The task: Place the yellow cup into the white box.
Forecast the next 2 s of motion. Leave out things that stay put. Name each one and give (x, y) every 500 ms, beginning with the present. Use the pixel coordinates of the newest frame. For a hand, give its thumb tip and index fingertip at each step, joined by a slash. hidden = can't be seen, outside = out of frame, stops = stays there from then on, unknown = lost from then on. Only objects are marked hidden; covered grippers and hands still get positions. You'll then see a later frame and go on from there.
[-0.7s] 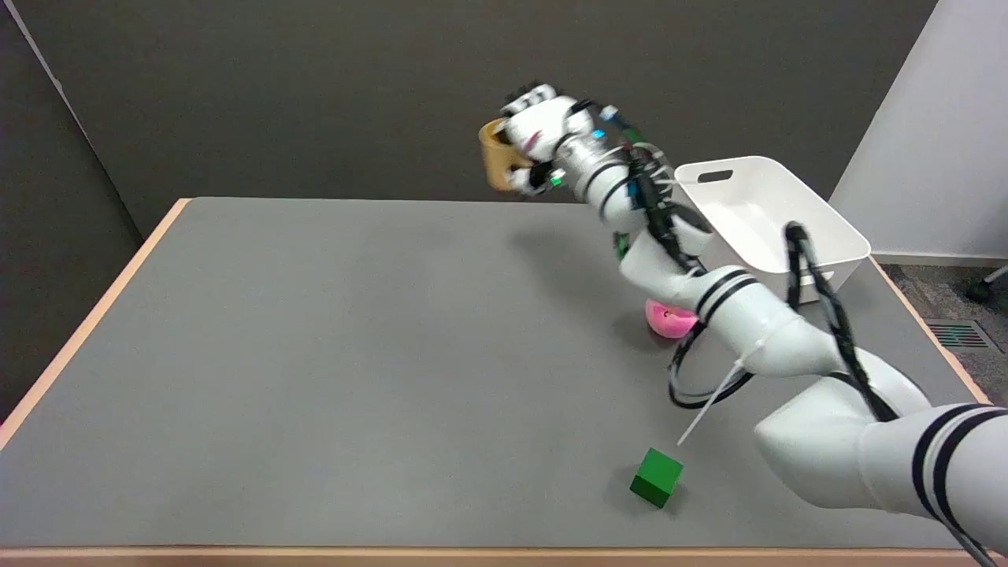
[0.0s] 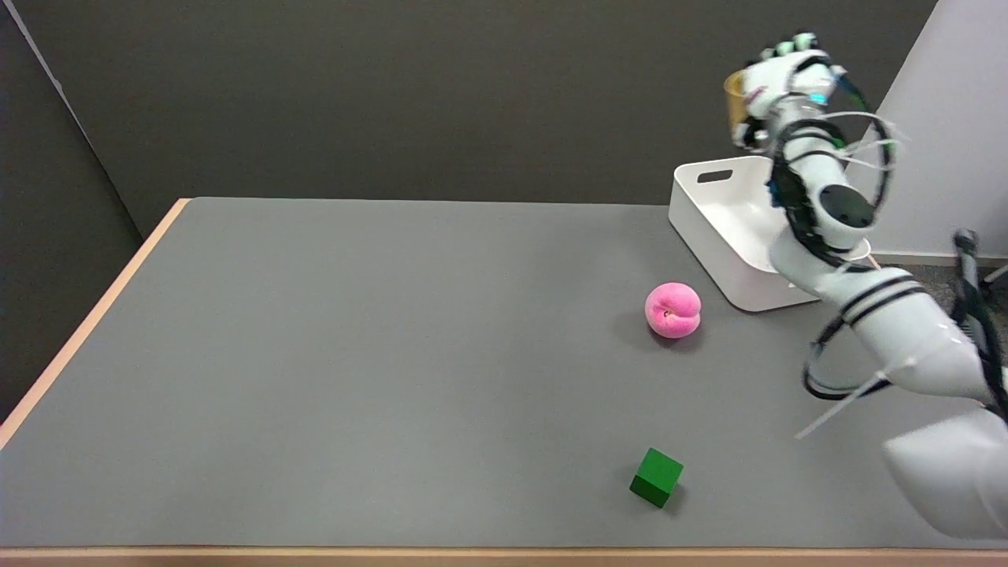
yellow cup: (751, 107) (804, 146) (797, 177) (776, 204) (755, 232)
five-fingered robot hand: (739, 137)/(750, 68) (789, 174)/(801, 108) (767, 178)/(787, 112) (727, 174)/(757, 106) (687, 171)/(727, 100)

